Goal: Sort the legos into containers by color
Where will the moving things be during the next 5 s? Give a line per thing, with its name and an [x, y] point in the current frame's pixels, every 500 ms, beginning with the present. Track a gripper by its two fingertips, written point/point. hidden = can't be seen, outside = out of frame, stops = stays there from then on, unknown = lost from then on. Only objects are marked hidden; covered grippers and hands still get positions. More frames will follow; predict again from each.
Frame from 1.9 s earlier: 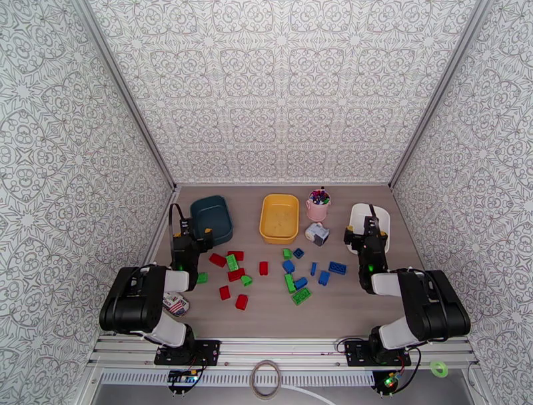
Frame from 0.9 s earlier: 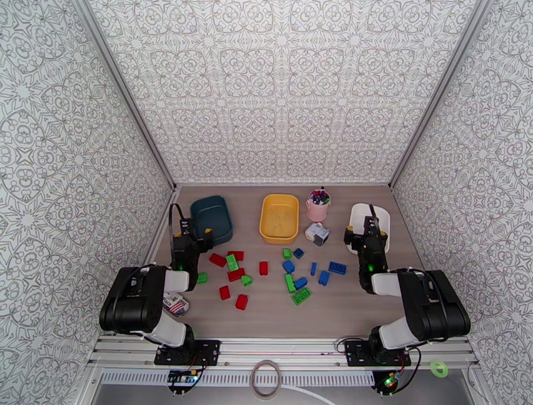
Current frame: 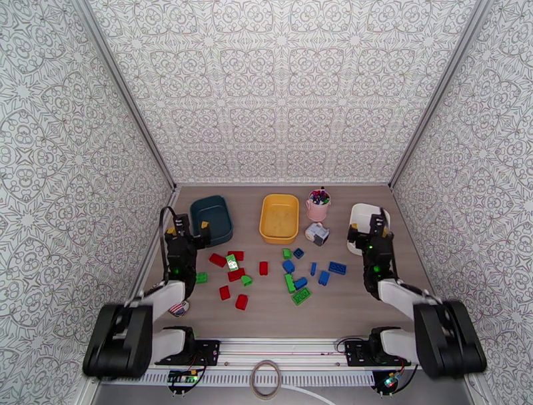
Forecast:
green lego brick: [232, 262] [232, 262] [232, 262] [232, 262] [232, 262] [232, 262] [233, 263] [231, 260] [217, 243] [206, 230] [207, 233]
left gripper: [170, 230]/[205, 223] [143, 227]/[180, 220] [177, 242]/[205, 238] [212, 264]/[234, 257] [219, 268]/[239, 261] [224, 268]/[240, 262] [226, 267]/[238, 262] [225, 262]/[236, 258] [210, 245]/[222, 240] [195, 231]/[209, 223] [191, 231]/[210, 217]
right gripper: [353, 225]/[387, 231] [366, 224]/[398, 229] [344, 238]/[371, 246] [315, 247]/[338, 257] [302, 252]/[324, 259] [295, 251]/[316, 257] [292, 248]/[313, 254] [292, 241]/[313, 248] [276, 233]/[298, 238] [254, 232]/[276, 233] [238, 237]/[261, 234]

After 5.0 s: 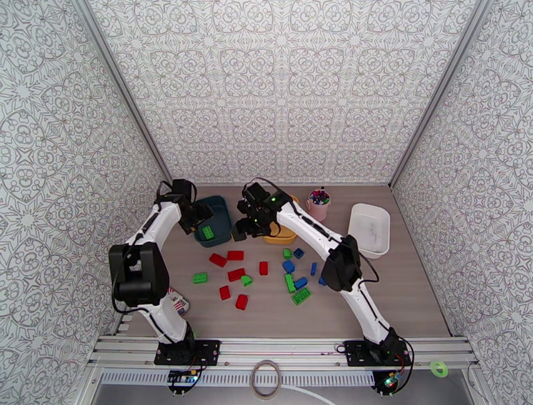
green lego brick: [200, 278] [200, 278] [200, 278] [200, 278] [200, 278] [200, 278] [202, 278] hidden [207, 236] [209, 230] [215, 227]
left gripper: [191, 231]/[210, 217] [183, 254]/[207, 236] [187, 280]/[211, 262] [186, 286]/[209, 270] [188, 285]/[210, 271] [193, 283]/[213, 272] [197, 282]/[211, 272] [197, 272]/[211, 263] [199, 250]/[212, 241] [201, 235]/[213, 225] [200, 230]/[216, 218]
right gripper: [238, 237]/[261, 234] [245, 243]/[268, 240] [256, 261]/[278, 259] [260, 268]/[281, 264] [261, 269]/[282, 266] [261, 269]/[282, 266] [261, 269]/[282, 266] [248, 256]/[270, 254] [239, 234]/[261, 235] [239, 225]/[262, 227] [244, 227]/[268, 228]

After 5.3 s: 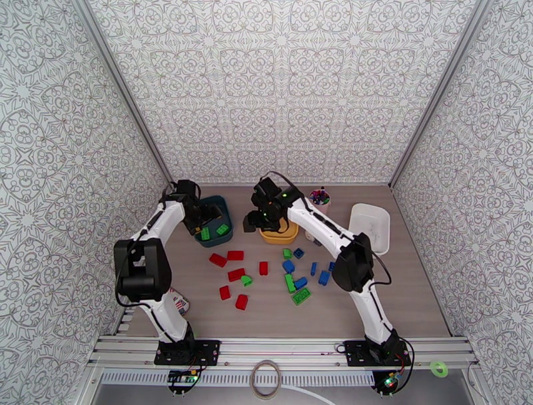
small green lego brick: [247, 280] [247, 280] [247, 280] hidden hidden hidden [250, 274] [234, 252] [212, 230] [213, 232] [214, 235]
left gripper: [197, 231]/[218, 215] [206, 246]/[230, 234] [216, 260]/[242, 254] [227, 276]/[251, 271] [236, 284]/[256, 280] [240, 282]/[256, 278] [244, 275]/[255, 271] [227, 254]/[239, 248] [204, 232]/[215, 225] [204, 232]/[222, 222] [234, 251]/[256, 246]
right gripper: [248, 228]/[272, 229] [266, 243]/[289, 245] [284, 259]/[306, 260] [292, 267]/[314, 269] [294, 270]/[316, 273] [293, 269]/[314, 271] [288, 265]/[310, 268] [268, 250]/[291, 251] [250, 234]/[273, 234] [269, 245]/[291, 246] [293, 268]/[315, 271]

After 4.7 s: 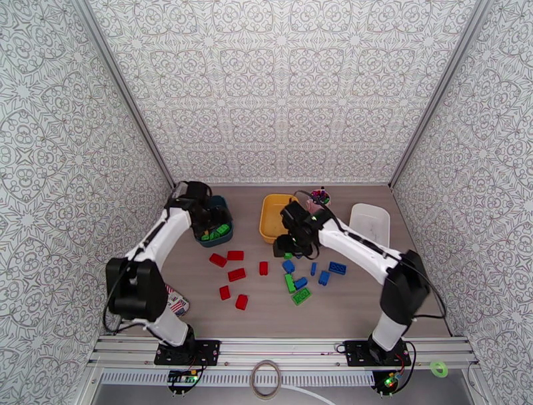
long green lego brick: [290, 283] [290, 283] [290, 283] [290, 283] [288, 284] [284, 279] [267, 261] [242, 243] hidden hidden hidden
left gripper: [205, 233]/[227, 222] [253, 263]/[275, 262] [276, 277]/[296, 276] [281, 280]/[297, 278] [283, 280]/[294, 279] [278, 275]/[289, 274] [261, 260]/[272, 257] [234, 242]/[246, 237] [226, 240]/[243, 233] [218, 237]/[239, 228] [233, 248]/[256, 244]
right gripper: [278, 253]/[301, 254] [303, 278]/[325, 282] [316, 286]/[338, 291] [319, 287]/[340, 292] [317, 286]/[339, 292] [308, 280]/[330, 284] [285, 261]/[308, 264] [260, 244]/[282, 245] [267, 249]/[290, 251] [275, 254]/[298, 256] [293, 261]/[316, 265]

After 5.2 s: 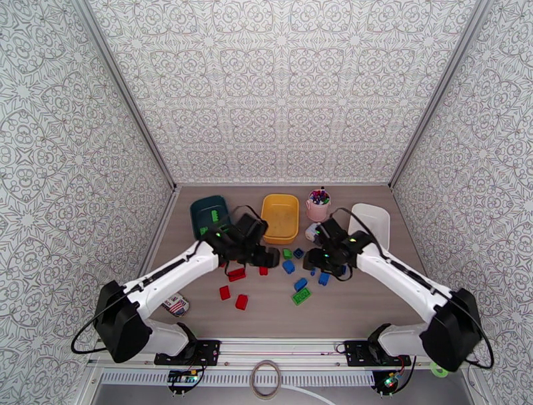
wide green lego brick: [301, 296] [301, 296] hidden hidden hidden [293, 268] hidden hidden [217, 227] hidden [217, 227]
left gripper: [253, 261]/[275, 262] [285, 285]/[301, 298] [296, 292]/[311, 307] [296, 292]/[307, 306] [295, 284]/[302, 296] [285, 263]/[292, 275] [241, 234]/[250, 242] [216, 225]/[229, 225] [202, 225]/[222, 216] [231, 237]/[254, 233] [271, 256]/[291, 255]
right gripper: [307, 265]/[330, 272] [324, 270]/[346, 278] [329, 277]/[351, 285] [330, 277]/[351, 285] [326, 271]/[348, 279] [315, 256]/[337, 264] [284, 241]/[306, 245] [272, 238]/[294, 241] [271, 238]/[293, 240] [288, 246]/[310, 249] [311, 252]/[333, 257]

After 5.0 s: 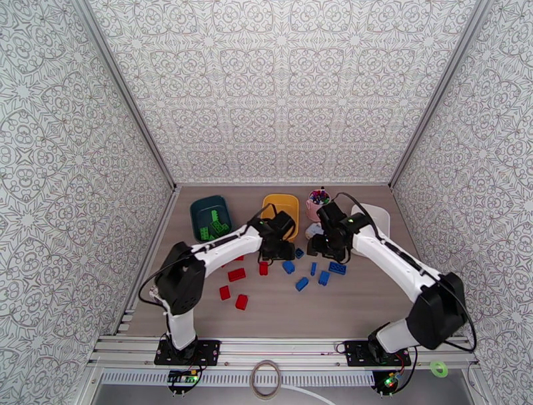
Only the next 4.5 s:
left gripper: [271, 256]/[291, 255] [278, 255]/[295, 254] [281, 255]/[295, 253] [282, 255]/[292, 252] [274, 254]/[284, 252] [266, 253]/[276, 251] [242, 242]/[252, 239] [216, 229]/[227, 225] [207, 225]/[220, 219] [205, 224]/[222, 215]
right gripper: [311, 252]/[333, 257] [316, 258]/[338, 264] [318, 259]/[339, 266] [317, 258]/[339, 265] [310, 254]/[332, 260] [303, 250]/[326, 255] [287, 243]/[310, 247] [275, 237]/[298, 240] [273, 234]/[296, 236] [272, 233]/[294, 234]

